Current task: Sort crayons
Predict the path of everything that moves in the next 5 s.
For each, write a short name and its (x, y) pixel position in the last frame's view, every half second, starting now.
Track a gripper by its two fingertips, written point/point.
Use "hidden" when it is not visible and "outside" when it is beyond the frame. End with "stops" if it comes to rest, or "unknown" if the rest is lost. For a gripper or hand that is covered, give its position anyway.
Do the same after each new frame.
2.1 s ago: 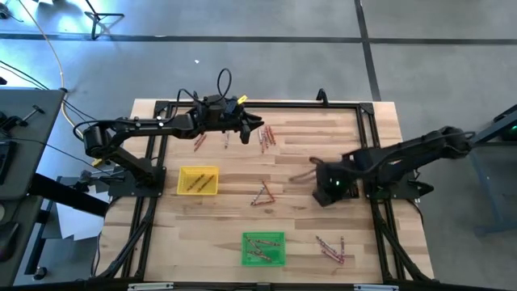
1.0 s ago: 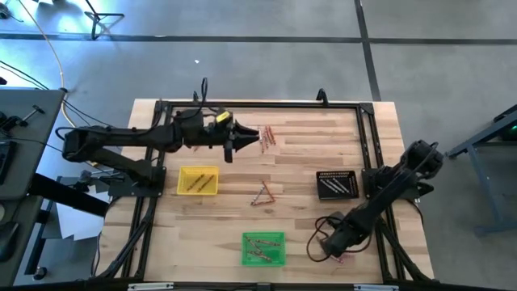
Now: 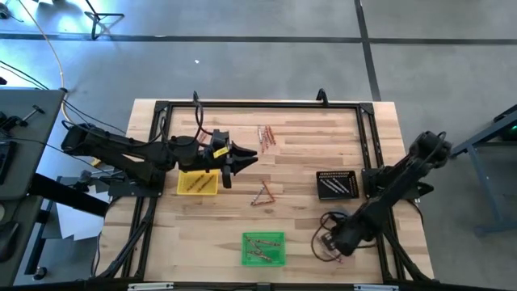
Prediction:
pink crayon: hidden (303, 231) (269, 236) hidden hidden hidden (260, 242) stops
robot's left gripper: (257, 153)/(258, 158) (257, 156)/(258, 161) (255, 172)/(255, 177) (250, 185)/(249, 191) (240, 189)/(239, 195) (242, 171)/(242, 177) (244, 162)/(244, 167) (244, 162)/(244, 167) (243, 164)/(244, 170) (243, 165)/(244, 170) (239, 160)/(240, 165)
robot's right gripper: (335, 236)/(335, 235) (302, 233)/(302, 233) (270, 238)/(270, 238) (261, 245)/(263, 242) (267, 226)/(269, 221) (271, 189)/(275, 185) (268, 190)/(272, 187) (268, 189)/(271, 186) (269, 189)/(273, 186) (272, 189)/(272, 189) (263, 175)/(263, 175)

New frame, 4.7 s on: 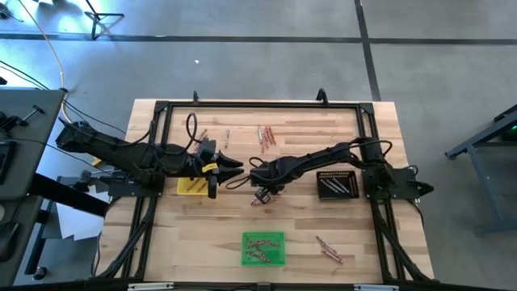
orange crayon: hidden hidden (212, 158) (209, 163) (200, 176) (195, 187) stops
robot's left gripper: (243, 165)/(244, 170) (226, 147)/(228, 151) (213, 134)/(215, 138) (201, 127)/(202, 131) stops
robot's right gripper: (272, 188)/(272, 188) (239, 170)/(239, 169) (211, 156)/(211, 156) (209, 163)/(209, 163) (202, 173)/(202, 173) (201, 178)/(203, 173) (243, 182)/(246, 176) (255, 198)/(253, 191) (258, 199)/(255, 193) (258, 199)/(258, 198) (258, 185)/(258, 185)

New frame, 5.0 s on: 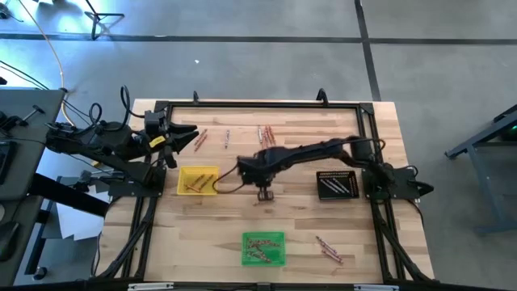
robot's right gripper: (258, 185)/(258, 185) (293, 185)/(293, 185) (318, 179)/(318, 179) (324, 186)/(326, 184) (314, 190)/(316, 189) (313, 242)/(314, 241) (319, 263)/(324, 261) (324, 256)/(330, 253) (325, 256)/(330, 252) (326, 255)/(329, 253) (304, 243)/(304, 243)

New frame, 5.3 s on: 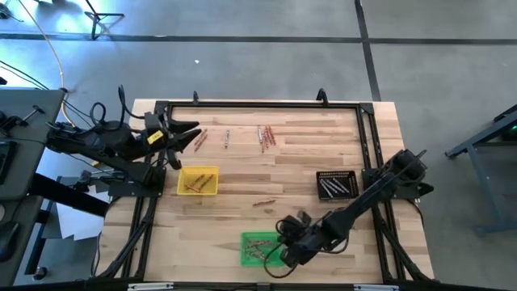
pink crayon: (258, 242) (253, 242) (248, 242) stops
robot's left gripper: (199, 123)/(201, 129) (201, 128)/(203, 134) (200, 127)/(202, 134) (197, 126)/(199, 132) (194, 124)/(196, 131) (194, 124)/(196, 131) (194, 124)/(196, 131) (194, 120)/(195, 125) (208, 125)/(210, 130) (216, 128)/(218, 133) (216, 128)/(218, 133)
robot's right gripper: (279, 238)/(279, 238) (264, 228)/(264, 228) (263, 240)/(263, 240) (264, 249)/(266, 246) (262, 244)/(264, 241) (295, 219)/(296, 218) (347, 212)/(349, 209) (356, 215)/(360, 211) (357, 213)/(360, 209) (352, 207)/(355, 203) (341, 200)/(345, 198)

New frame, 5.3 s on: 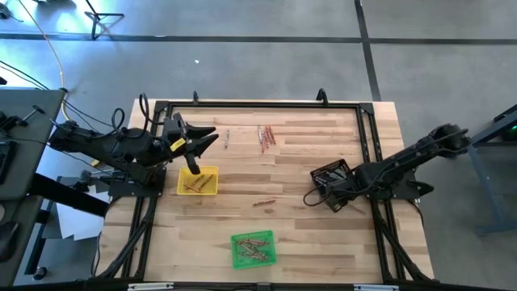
robot's left gripper: (216, 128)/(218, 134) (216, 129)/(218, 134) (216, 129)/(218, 134) (216, 129)/(218, 134) (218, 135)/(219, 141) (218, 139)/(219, 145) (218, 140)/(219, 146) (209, 142)/(209, 149) (210, 146)/(210, 151) (219, 149)/(220, 154) (223, 148)/(224, 153)
robot's right gripper: (338, 200)/(341, 197) (335, 202)/(338, 199) (337, 212)/(337, 211) (328, 196)/(328, 196) (330, 169)/(331, 168) (332, 175)/(333, 174) (333, 173)/(338, 172) (340, 201)/(342, 197) (355, 209)/(354, 204) (356, 219)/(356, 214) (356, 222)/(355, 217)

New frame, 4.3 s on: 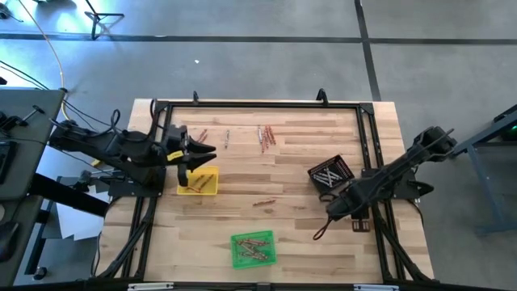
pink crayon: (355, 218) hidden hidden hidden (289, 208) (261, 224) hidden hidden (251, 247) stops
robot's left gripper: (216, 149)/(216, 154) (222, 148)/(223, 154) (224, 148)/(225, 154) (224, 148)/(225, 154) (227, 151)/(227, 156) (232, 172)/(232, 178) (226, 191)/(225, 197) (223, 197)/(222, 203) (231, 187)/(230, 193) (247, 193)/(248, 198) (258, 197)/(259, 202)
robot's right gripper: (360, 213)/(360, 209) (357, 219)/(356, 214) (353, 222)/(353, 219) (344, 225)/(344, 225) (299, 211)/(299, 211) (264, 219)/(264, 219) (248, 243)/(248, 243) (255, 252)/(256, 249) (280, 230)/(281, 225) (302, 212)/(303, 207) (309, 207)/(312, 203)

